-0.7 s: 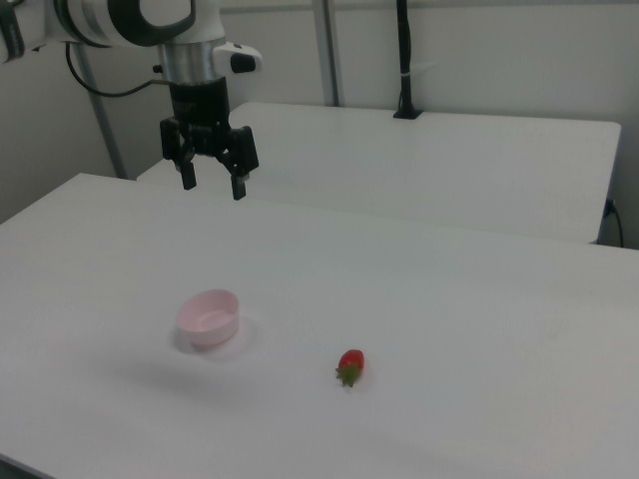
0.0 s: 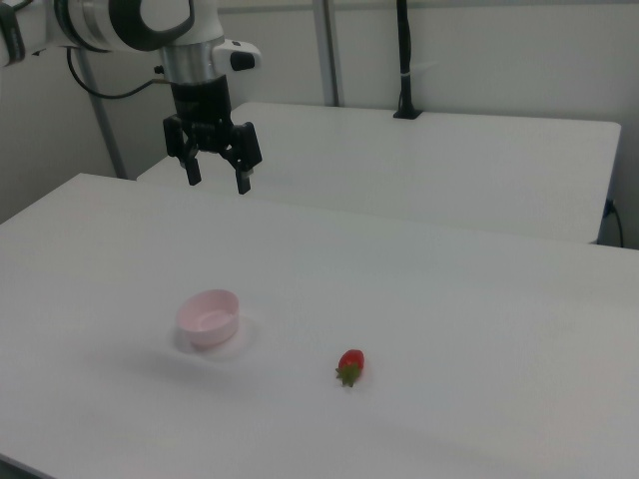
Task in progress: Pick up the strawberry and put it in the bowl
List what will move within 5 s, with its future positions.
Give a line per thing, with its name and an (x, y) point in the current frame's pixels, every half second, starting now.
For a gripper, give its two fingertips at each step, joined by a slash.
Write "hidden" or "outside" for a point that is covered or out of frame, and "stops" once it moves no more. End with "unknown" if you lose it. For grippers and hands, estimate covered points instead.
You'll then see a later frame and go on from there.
red strawberry: (350, 366) (350, 366) (350, 366) (350, 366) (350, 366) (351, 367) (352, 367) (343, 349) (323, 314) (273, 280) (208, 268)
gripper: (244, 192)/(199, 184) (241, 191)/(196, 182) (260, 199)/(216, 190) (347, 284)/(298, 275) (388, 364)/(340, 358) (386, 376)/(340, 371) (377, 368)/(342, 364) (369, 367)/(347, 365) (367, 338)/(345, 337) (292, 267)/(271, 266) (222, 261)/(201, 261)

